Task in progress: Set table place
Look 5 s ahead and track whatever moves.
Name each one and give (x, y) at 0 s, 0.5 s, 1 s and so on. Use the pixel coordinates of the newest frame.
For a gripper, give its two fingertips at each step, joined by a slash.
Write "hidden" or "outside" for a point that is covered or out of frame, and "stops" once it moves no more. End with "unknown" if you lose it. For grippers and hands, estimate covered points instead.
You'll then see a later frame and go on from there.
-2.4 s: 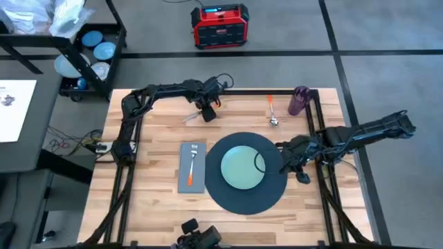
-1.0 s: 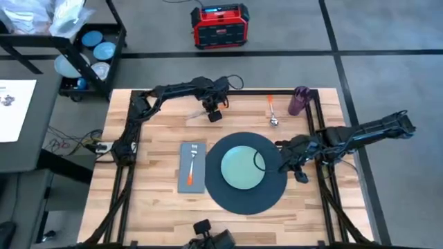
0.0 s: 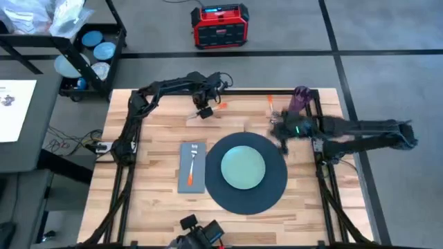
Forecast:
left gripper: (219, 104)/(214, 101) (223, 104)/(217, 103) (225, 103)/(220, 101) (229, 104)/(224, 102) (233, 107)/(228, 105) (233, 101)/(228, 100) (230, 101)/(224, 101) (227, 103)/(221, 102) (224, 105)/(219, 103) (223, 108)/(218, 106) (227, 110)/(222, 108)
right gripper: (271, 122)/(271, 116) (256, 114)/(258, 109) (253, 122)/(255, 117) (256, 122)/(258, 117) (259, 117)/(261, 112) (260, 124)/(262, 118) (260, 128)/(261, 123) (259, 132)/(261, 126) (259, 135)/(260, 129) (261, 138)/(262, 131) (261, 139)/(263, 133)

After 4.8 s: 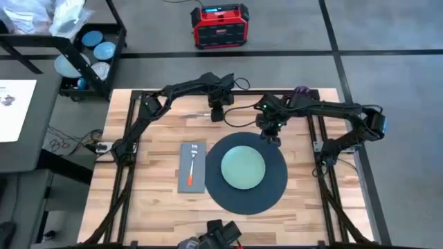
left gripper: (226, 109)/(221, 107) (229, 111)/(225, 109) (230, 111)/(225, 108) (228, 108)/(223, 106) (225, 108)/(220, 105) (222, 110)/(218, 106) (221, 113)/(218, 109) (220, 114)/(218, 110) (219, 115)/(219, 111) (225, 108)/(225, 104) (233, 111)/(234, 107)
right gripper: (261, 138)/(262, 132) (262, 140)/(263, 133) (262, 144)/(264, 138) (263, 144)/(265, 138) (264, 145)/(266, 139) (265, 146)/(266, 140) (265, 147)/(267, 141) (267, 145)/(268, 138) (269, 141)/(270, 135) (275, 130)/(276, 124) (276, 130)/(277, 124)

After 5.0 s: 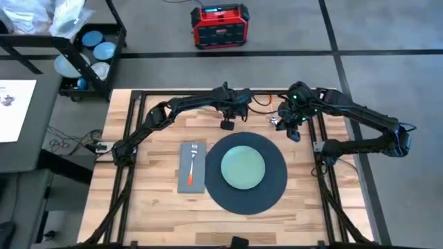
left gripper: (233, 111)/(234, 107) (250, 128)/(251, 124) (267, 149)/(268, 145) (268, 153)/(270, 149) (253, 147)/(254, 142) (237, 160)/(239, 155) (229, 168)/(231, 163) (225, 172)/(227, 166) stops
right gripper: (276, 130)/(277, 124) (276, 130)/(277, 124) (276, 130)/(277, 124) (278, 130)/(278, 124) (279, 126)/(280, 120) (276, 142)/(277, 136) (275, 144)/(275, 138) (274, 148)/(274, 143) (274, 151)/(274, 146) (274, 153)/(274, 147) (272, 156)/(271, 150)

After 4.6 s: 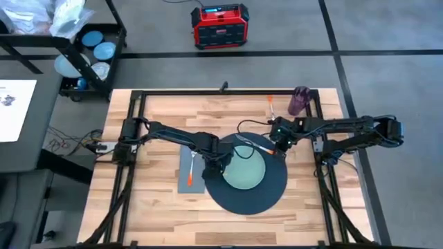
knife with orange handle: (257, 145) (259, 147) (260, 148) (260, 146) (259, 143) (258, 143) (257, 146) (256, 150) (257, 152) stops
left gripper: (223, 174)/(225, 169) (223, 174)/(225, 169) (224, 171)/(226, 165) (224, 171)/(226, 165) (224, 171)/(226, 165) (224, 171)/(226, 165) (225, 171)/(227, 165) (225, 171)/(227, 165) (224, 169)/(227, 164) (222, 167)/(225, 161) (220, 164)/(223, 158)
right gripper: (274, 153)/(274, 147) (272, 156)/(271, 151) (271, 158)/(268, 153) (270, 157)/(268, 152) (270, 156)/(267, 150) (269, 157)/(266, 151) (268, 161)/(265, 155) (266, 165)/(263, 159) (263, 161)/(259, 156) (258, 151)/(254, 147) (253, 141)/(248, 139)

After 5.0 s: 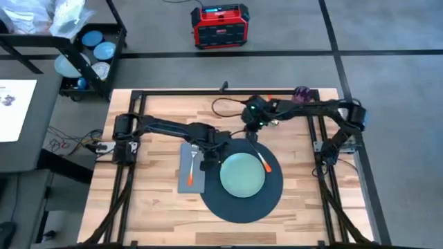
knife with orange handle: (259, 154) (259, 154) (259, 154) (259, 154) (261, 156) (265, 162) stops
left gripper: (220, 164)/(223, 158) (220, 164)/(223, 158) (220, 164)/(223, 158) (220, 164)/(223, 158) (220, 164)/(223, 158) (221, 164)/(224, 159) (221, 165)/(223, 160) (221, 170)/(223, 165) (221, 174)/(223, 170) (222, 178)/(222, 174) (222, 179)/(223, 175)
right gripper: (253, 141)/(248, 139) (253, 142)/(249, 140) (253, 143)/(249, 141) (253, 144)/(249, 142) (255, 146)/(251, 144) (258, 150)/(254, 148) (261, 152)/(257, 149) (267, 157)/(264, 153) (273, 161)/(271, 156) (278, 165)/(277, 159) (279, 166)/(278, 159)

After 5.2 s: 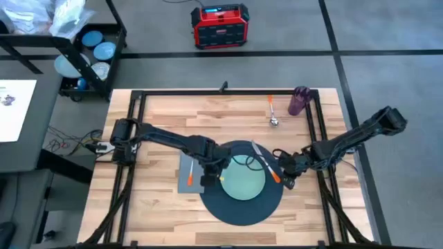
knife with orange handle: (266, 163) (265, 163) (263, 165) (262, 166) (261, 166) (260, 169) stops
light green plate: (243, 177) (242, 177) (239, 178) (238, 179) (237, 180) (235, 181) (234, 182) (232, 181) (225, 178) (228, 179) (231, 180)
dark round placemat: (242, 183) (240, 183) (237, 184) (235, 185) (234, 185) stops
left gripper: (222, 179)/(223, 175) (222, 179)/(223, 175) (222, 180)/(222, 176) (223, 180)/(223, 176) (223, 181)/(223, 177) (224, 181)/(224, 177) (224, 181)/(224, 178) (223, 181)/(223, 178) (212, 182)/(214, 179) (211, 186)/(215, 184) (213, 188)/(216, 186)
right gripper: (279, 166)/(278, 160) (275, 166)/(274, 159) (269, 167)/(267, 160) (266, 166)/(264, 160) (264, 166)/(262, 160) (260, 166)/(258, 160) (257, 166)/(255, 160) stops

